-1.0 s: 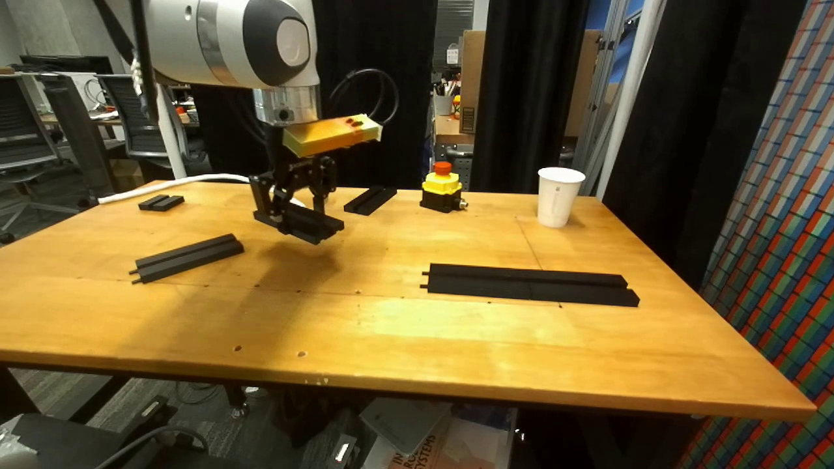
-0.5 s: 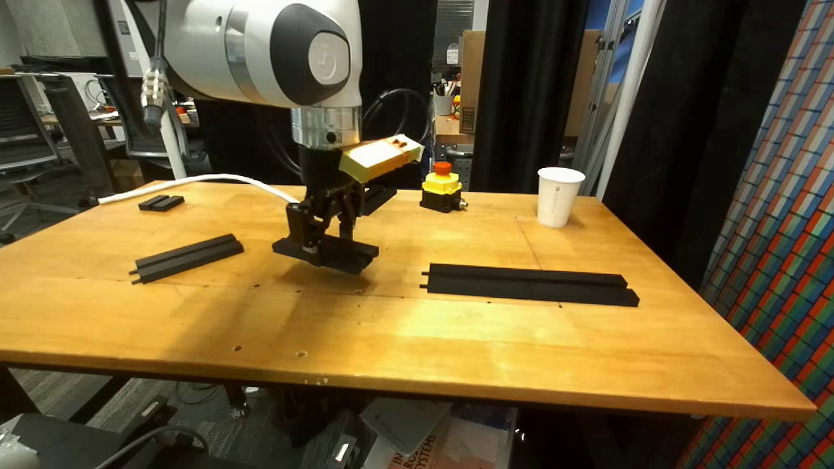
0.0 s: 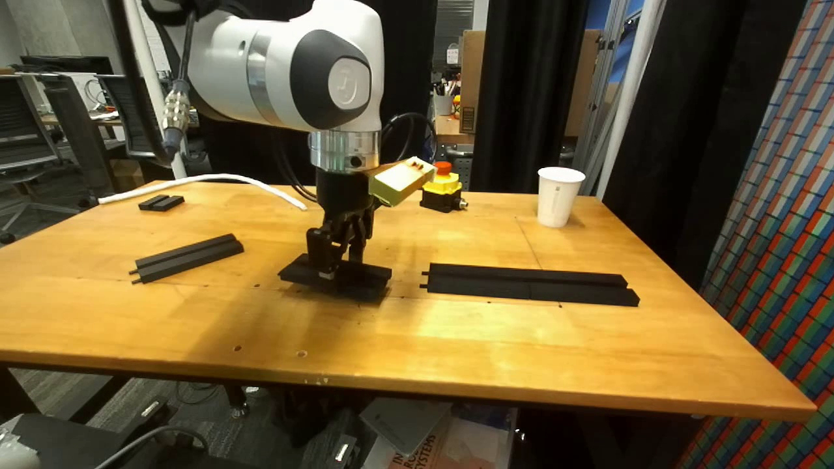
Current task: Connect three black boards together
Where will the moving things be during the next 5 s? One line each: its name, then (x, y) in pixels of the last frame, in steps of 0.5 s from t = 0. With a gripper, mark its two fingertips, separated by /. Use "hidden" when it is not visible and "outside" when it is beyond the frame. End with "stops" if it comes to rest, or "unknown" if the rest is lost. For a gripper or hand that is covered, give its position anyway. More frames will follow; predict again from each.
short black grooved board: (336, 274) (347, 276) (362, 273) (379, 273) (383, 273) (387, 272) (391, 273) (394, 274) stops
long black grooved board: (530, 284) (530, 284) (530, 284) (531, 284) (534, 284) (538, 284) (542, 285) (546, 286) (552, 288) stops
gripper: (355, 270)/(335, 290) (365, 272)/(349, 293) (379, 267)/(367, 287) (395, 266)/(386, 287) (397, 264)/(389, 285) (401, 265)/(392, 286) (406, 265)/(397, 286) (407, 267)/(399, 288) (411, 267)/(402, 288) (413, 265)/(403, 291) (417, 256)/(403, 283)

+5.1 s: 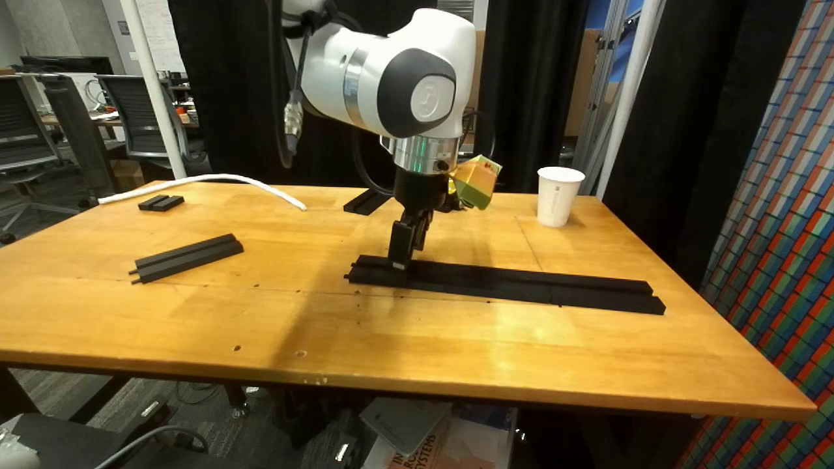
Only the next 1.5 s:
gripper: (417, 251)/(402, 279) (372, 222)/(350, 248) (260, 222)/(236, 249) (197, 213)/(186, 243)

